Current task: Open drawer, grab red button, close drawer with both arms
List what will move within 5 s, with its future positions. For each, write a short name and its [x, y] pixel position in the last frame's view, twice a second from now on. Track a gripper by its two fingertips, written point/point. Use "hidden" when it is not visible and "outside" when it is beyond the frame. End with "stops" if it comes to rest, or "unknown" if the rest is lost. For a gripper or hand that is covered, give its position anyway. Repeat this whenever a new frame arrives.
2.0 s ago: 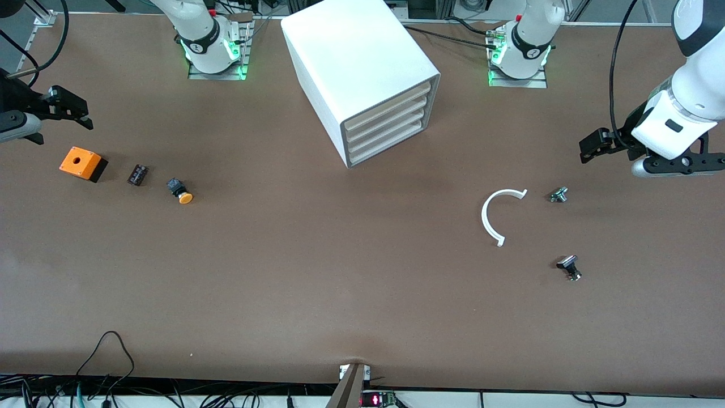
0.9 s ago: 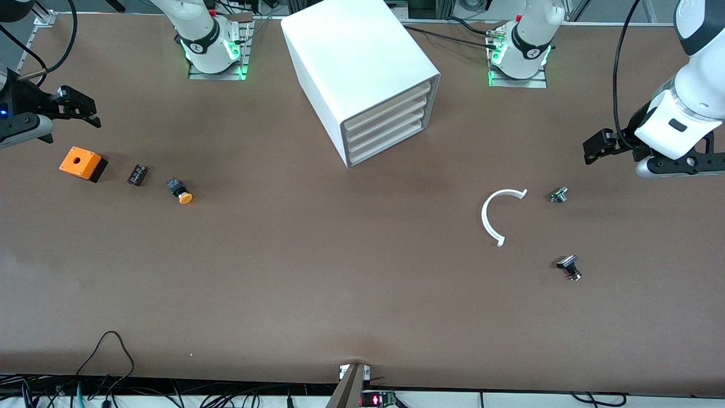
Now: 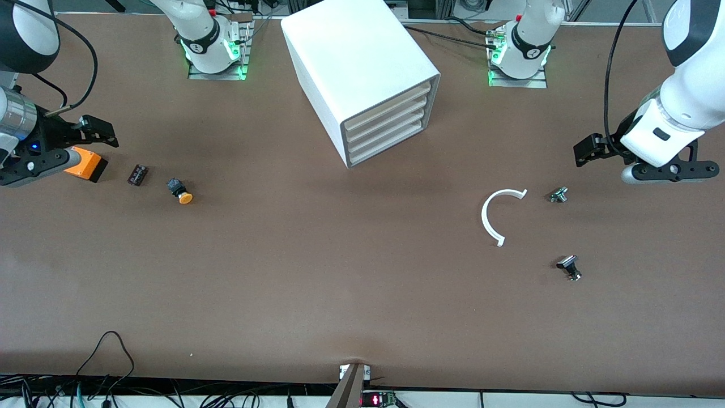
white drawer: [366, 80] [366, 80] [366, 80] [366, 80] [366, 80] [366, 80] [366, 80] [366, 80] [369, 89] [380, 112] [389, 130]
red push button: hidden hidden hidden hidden hidden hidden hidden hidden [381, 111] [388, 130] [395, 149]
robot's left gripper: [579, 162]/[623, 160] [548, 164]/[587, 164] [472, 154]/[500, 154] [435, 138]/[455, 142] [414, 119]/[428, 127] [403, 107]/[415, 116] [400, 104]/[408, 111] [399, 104]/[402, 106] [403, 111]/[405, 112] [415, 135]/[417, 137] [425, 155]/[428, 155]
robot's right gripper: [75, 158]/[114, 144] [82, 164]/[121, 150] [82, 176]/[121, 160] [78, 179]/[116, 162] [93, 190]/[129, 170] [114, 193]/[148, 170] [129, 194]/[162, 169] [162, 192]/[193, 164] [176, 198]/[206, 169] [222, 198]/[248, 166] [265, 193]/[286, 158]

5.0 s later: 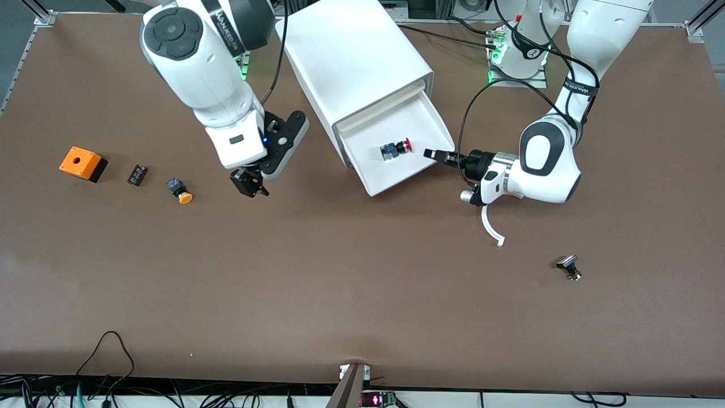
red push button: [395, 148] [406, 160] stops
robot's left gripper: [425, 154]/[427, 155] [436, 179]/[446, 180] [485, 192]/[506, 197] [548, 159]/[583, 167] [591, 150]/[635, 156] [604, 152]/[648, 156] [630, 152]/[677, 154] [631, 159]/[677, 160] stops
robot's right gripper: [264, 193]/[286, 159] [277, 190]/[295, 155] [311, 181]/[320, 147] [355, 170]/[355, 139] [376, 166]/[366, 133] [384, 154]/[369, 123] [398, 169]/[383, 140] [403, 163]/[387, 135] [401, 170]/[386, 142] [405, 177]/[390, 151] [404, 175]/[392, 155]

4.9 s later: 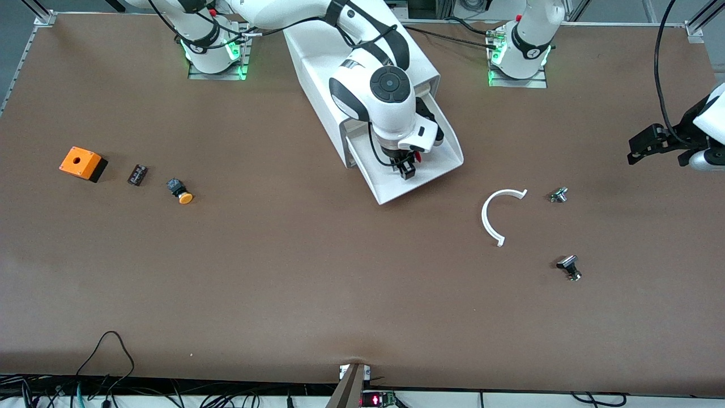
red push button: [406, 160] [406, 159] [404, 164] [371, 181] [328, 219] [313, 224] [299, 225] [281, 224] [262, 213] stops
robot's left gripper: [631, 161]/[678, 162] [631, 160]/[678, 162] [630, 160]/[677, 161] [630, 160]/[676, 161] [628, 159]/[674, 160] [627, 159]/[673, 161] [620, 156]/[666, 158] [610, 153]/[656, 157] [590, 156]/[635, 162] [574, 167]/[616, 174] [528, 173]/[565, 180]
robot's right gripper: [404, 176]/[392, 154] [403, 170]/[397, 158] [401, 173]/[395, 163] [366, 189]/[364, 177] [310, 229]/[315, 217] [299, 228]/[310, 221] [286, 221]/[297, 215] [273, 220]/[283, 215] [251, 204]/[261, 199] [246, 211]/[255, 205] [243, 219]/[264, 208]

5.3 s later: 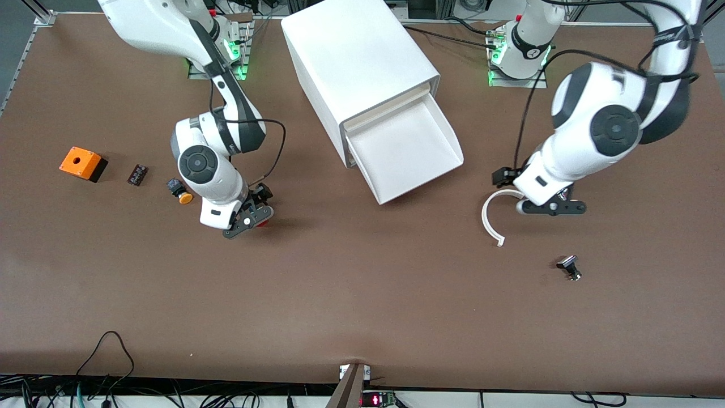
white drawer: [397, 139] [397, 139] [394, 136] [388, 124] [376, 98] [369, 86] [366, 80] stops
robot's left gripper: [499, 184]/[535, 184] [445, 199]/[475, 192] [418, 192]/[447, 183] [407, 174]/[435, 165] [394, 148]/[423, 140] [388, 133]/[417, 126] [392, 137]/[421, 130] [445, 182]/[475, 171] [522, 181]/[558, 176] [580, 154]/[624, 155] [586, 155]/[631, 155]
robot's right gripper: [234, 219]/[262, 204] [220, 212]/[251, 195] [169, 206]/[206, 191] [110, 199]/[150, 189] [72, 182]/[116, 174] [58, 172]/[102, 160] [49, 175]/[94, 162] [42, 165]/[88, 152] [26, 151]/[74, 138] [33, 142]/[80, 129] [37, 142]/[83, 129]

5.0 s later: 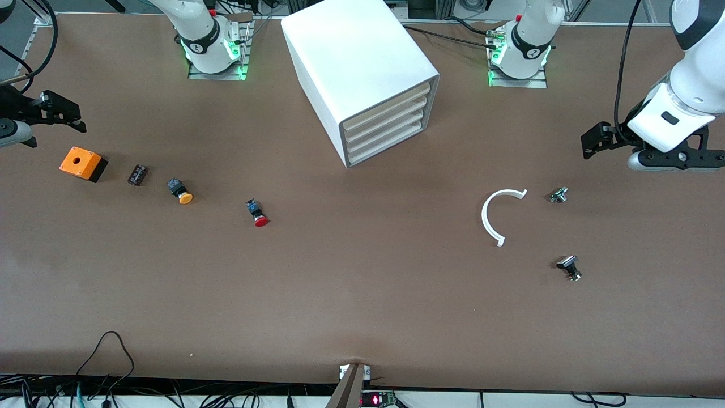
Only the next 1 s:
robot's left gripper: [586, 155]/[631, 155] [604, 155]/[652, 154] [605, 153]/[652, 152]

